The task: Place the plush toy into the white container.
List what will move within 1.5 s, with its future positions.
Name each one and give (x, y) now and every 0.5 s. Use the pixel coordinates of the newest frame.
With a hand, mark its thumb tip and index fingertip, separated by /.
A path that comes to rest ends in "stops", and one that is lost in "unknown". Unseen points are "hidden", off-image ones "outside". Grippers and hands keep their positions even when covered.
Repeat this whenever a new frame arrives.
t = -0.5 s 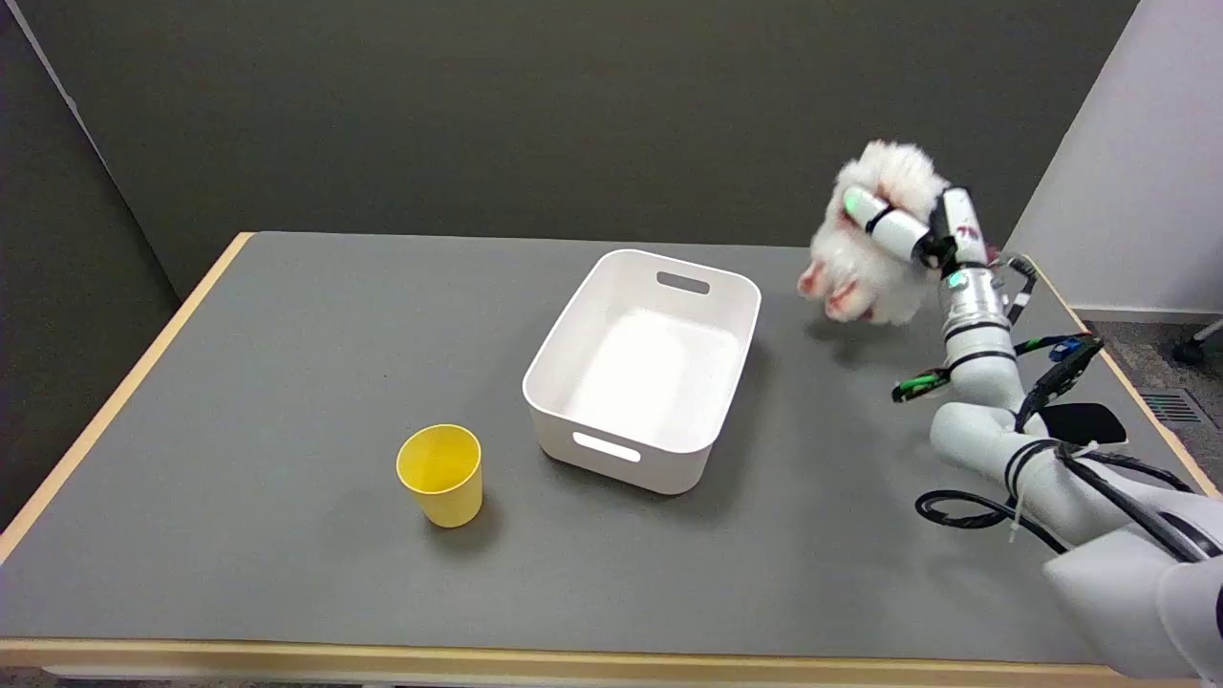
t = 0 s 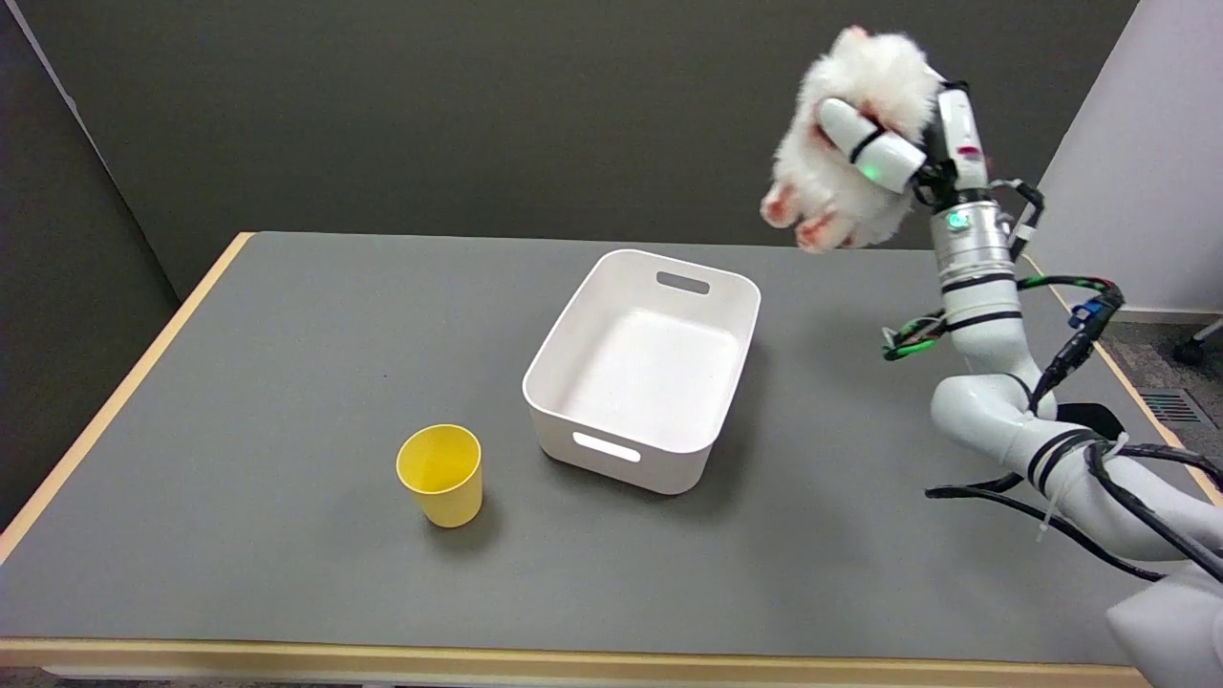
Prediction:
white fluffy plush toy: (854, 141) (690, 187) (644, 258) (637, 333)
white robot hand: (827, 111)/(892, 75) (659, 168)/(722, 115) (610, 237)/(675, 176) (664, 260)/(720, 143)

